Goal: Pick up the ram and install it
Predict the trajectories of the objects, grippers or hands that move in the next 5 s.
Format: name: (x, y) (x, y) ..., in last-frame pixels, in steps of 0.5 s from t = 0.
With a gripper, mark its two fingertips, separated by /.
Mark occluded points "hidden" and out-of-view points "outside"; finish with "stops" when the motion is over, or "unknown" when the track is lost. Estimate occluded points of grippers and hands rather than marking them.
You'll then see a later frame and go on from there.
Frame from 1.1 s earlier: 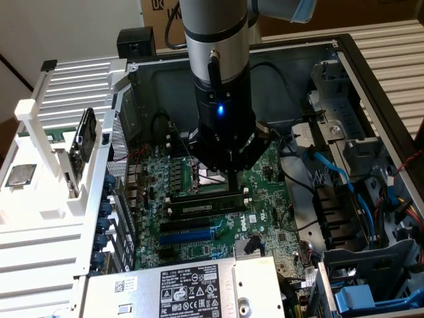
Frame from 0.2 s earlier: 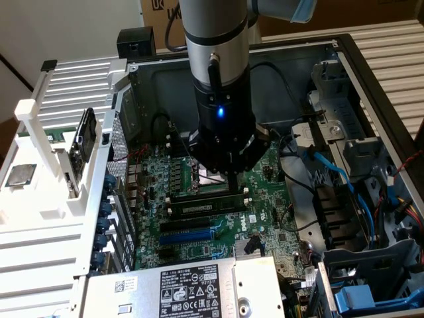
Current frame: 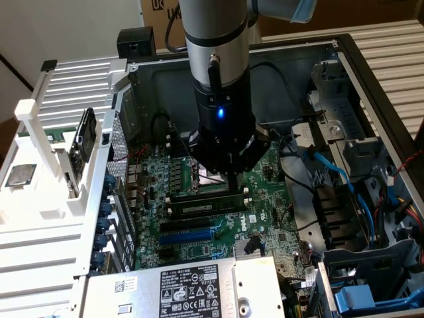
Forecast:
black robot gripper: (231, 193)/(236, 192) (231, 194)/(236, 194) (231, 196)/(236, 195) (231, 196)/(236, 195) (231, 197)/(235, 196) (231, 197)/(235, 197) (231, 197)/(235, 197) (231, 197)/(235, 197) (230, 197)/(235, 196) (228, 192)/(233, 191) (221, 190)/(225, 190)

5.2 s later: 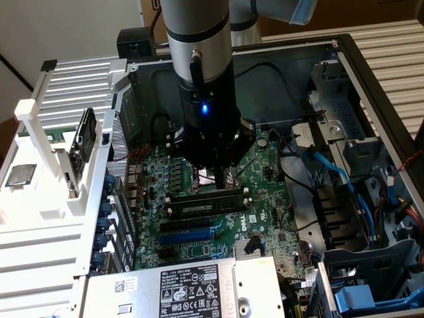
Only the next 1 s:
black robot gripper: (218, 189)/(223, 189) (213, 188)/(217, 188) (209, 187)/(214, 187)

